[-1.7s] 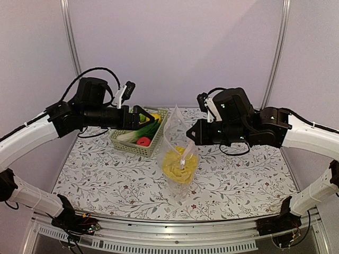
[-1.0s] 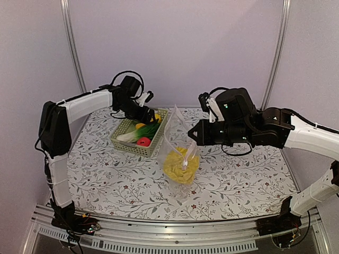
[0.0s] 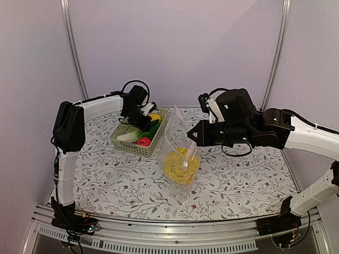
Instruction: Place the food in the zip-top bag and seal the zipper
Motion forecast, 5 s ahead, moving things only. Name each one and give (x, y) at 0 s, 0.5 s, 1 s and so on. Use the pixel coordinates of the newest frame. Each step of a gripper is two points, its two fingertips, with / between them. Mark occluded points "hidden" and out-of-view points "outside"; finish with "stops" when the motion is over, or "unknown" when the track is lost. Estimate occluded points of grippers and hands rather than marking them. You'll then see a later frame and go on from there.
clear zip-top bag: (179, 152) (189, 152) (194, 152) (190, 153) (181, 157) (177, 164) (178, 163) (166, 163) (156, 163) stops
green bok choy: (140, 131) (142, 118) (144, 118) (142, 128) (138, 127) (140, 130) stops
yellow napa cabbage: (181, 166) (193, 166) (200, 167) (196, 166) (187, 167) (179, 170) (178, 169) (170, 169) (165, 169) (165, 171) (164, 173)
robot's left gripper: (145, 128)/(148, 129) (144, 122)/(144, 122) (143, 113)/(143, 113) (131, 116)/(146, 119) (128, 112)/(142, 116) (140, 131)/(148, 131) (148, 140)/(148, 140) (133, 134)/(133, 134) (130, 135)/(130, 135) (131, 137)/(131, 137) (132, 138)/(132, 138)
robot's right gripper: (189, 134)/(189, 134) (194, 132)/(194, 132) (200, 128)/(201, 128) (190, 132)/(191, 132) (166, 133)/(167, 132) (159, 140)/(160, 140) (161, 135)/(163, 135) (174, 137)/(191, 134) (200, 180)/(217, 177) (192, 150)/(206, 155) (185, 146)/(193, 150)

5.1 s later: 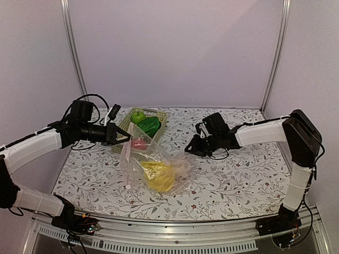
clear zip-top bag: (156, 162) (158, 135) (161, 146) (167, 169) (166, 168) (166, 166) (159, 164) (154, 163) stops
yellow napa cabbage: (165, 173) (172, 143) (173, 155) (177, 174) (177, 174) (176, 175) (169, 174) (165, 172) stops
robot's left gripper: (131, 138)/(131, 138) (117, 111)/(117, 111) (123, 123)/(123, 123) (125, 144)/(132, 142) (122, 156)/(130, 152) (133, 140)/(133, 140) (131, 130)/(131, 130) (131, 136)/(131, 136) (123, 136)/(123, 136) stops
robot's right gripper: (186, 149)/(190, 151) (203, 114)/(203, 114) (206, 124)/(206, 124) (197, 142)/(197, 142) (197, 142)/(197, 142) (199, 143)/(199, 143) (209, 134)/(214, 135) (202, 156)/(216, 157) (188, 181)/(198, 180) (183, 185)/(189, 184) (189, 182)/(190, 182)

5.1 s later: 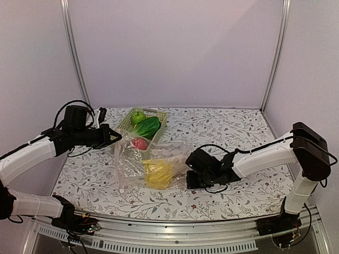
clear zip-top bag: (153, 164) (167, 164) (170, 162) (170, 161) (170, 161) (170, 159) (174, 159) (185, 160) stops
yellow napa cabbage: (164, 171) (177, 172) (179, 170) (179, 169) (179, 168) (179, 166) (178, 163) (189, 164) (189, 164) (188, 165) (186, 166)
robot's left gripper: (121, 137)/(121, 137) (133, 139)/(133, 139) (124, 145)/(137, 144) (122, 187)/(132, 183) (134, 187)/(140, 184) (140, 178)/(140, 178) (150, 178)/(151, 178) (180, 174)/(181, 174) (180, 151)/(180, 150) (181, 149)/(181, 149) (180, 147)/(181, 147)
robot's right gripper: (190, 181)/(190, 181) (204, 175)/(204, 175) (208, 177)/(208, 177) (208, 176)/(208, 176) (207, 176)/(207, 176) (211, 172)/(211, 172) (214, 159)/(214, 159) (222, 153)/(222, 153) (227, 135)/(228, 135) (225, 135)/(241, 138) (214, 156)/(228, 158)

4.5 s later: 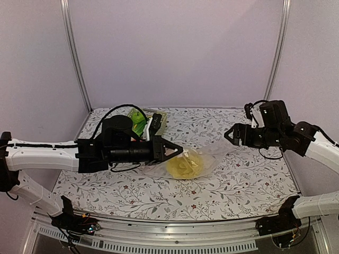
clear zip-top bag: (187, 161) (185, 162) (183, 162) (185, 159) (191, 154) (188, 160) (187, 163) (187, 163) (187, 162) (182, 155) (183, 152)
yellow napa cabbage: (188, 165) (186, 166) (185, 167) (188, 167) (195, 166) (194, 168) (194, 169) (195, 169) (194, 168) (185, 163) (187, 160)
robot's left gripper: (181, 149)/(181, 149) (180, 147)/(181, 147) (181, 150)/(181, 150) (170, 154)/(177, 152) (139, 148)/(150, 154) (143, 151)/(150, 155) (151, 158)/(155, 162) (157, 161)/(160, 165) (163, 163)/(163, 163) (164, 157)/(164, 157) (164, 151)/(164, 151)
robot's right gripper: (225, 135)/(241, 138) (214, 156)/(228, 158) (201, 153)/(213, 155) (203, 147)/(203, 147) (205, 140)/(205, 140) (205, 144)/(205, 144) (205, 145)/(205, 145) (205, 145)/(205, 145) (206, 143)/(206, 143) (192, 128)/(203, 129) (206, 126)/(223, 128)

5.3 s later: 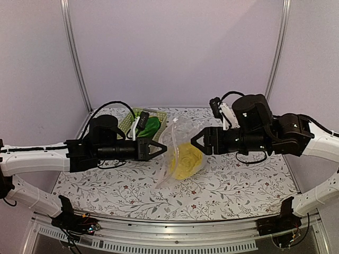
green bok choy: (141, 130) (141, 130) (141, 130) (141, 130) (141, 130) (141, 130) (141, 130) (141, 130) (139, 132) (136, 135) (134, 134)
robot's left gripper: (166, 149)/(166, 149) (166, 149)/(166, 149) (166, 149)/(166, 149) (167, 148)/(167, 148) (150, 145)/(150, 145) (132, 135)/(151, 139) (120, 108)/(140, 111) (140, 105)/(155, 113) (147, 120)/(157, 126) (145, 124)/(153, 130) (145, 128)/(145, 128)
robot's right gripper: (192, 141)/(206, 141) (171, 156)/(182, 155) (163, 155)/(177, 153) (173, 155)/(177, 154) (183, 150)/(183, 150) (183, 149)/(183, 149) (183, 148)/(183, 148) (182, 147)/(182, 147) stops

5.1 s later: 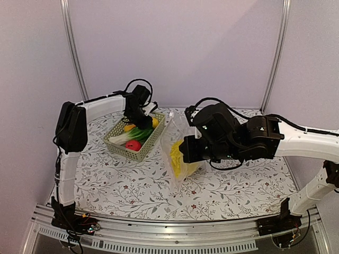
clear zip-top bag: (181, 150) (181, 149) (180, 147) (179, 145) (178, 149) (179, 149) (175, 151) (177, 154) (176, 158) stops
green bok choy: (133, 134) (128, 95) (135, 94) (156, 103) (164, 105) (166, 107) (166, 108) (170, 115) (175, 120) (174, 124) (176, 129)
yellow napa cabbage: (184, 158) (184, 158) (183, 157) (180, 158) (177, 164) (177, 166) (177, 163) (179, 163) stops
robot's left gripper: (145, 126)/(145, 126) (130, 81)/(130, 81) (125, 69)/(125, 69) (154, 80)/(154, 81) (163, 85)/(163, 85) (167, 86)/(167, 86) (165, 91)/(165, 92) (169, 99)/(169, 99) (176, 104)/(176, 105) (174, 111)/(174, 111) (175, 121)/(175, 121)
robot's right gripper: (180, 148)/(180, 148) (179, 146)/(179, 146) (179, 141)/(179, 141) (178, 139)/(178, 139) (181, 141)/(181, 141) (182, 144)/(182, 144) (184, 142)/(184, 142) (182, 139)/(182, 139) stops

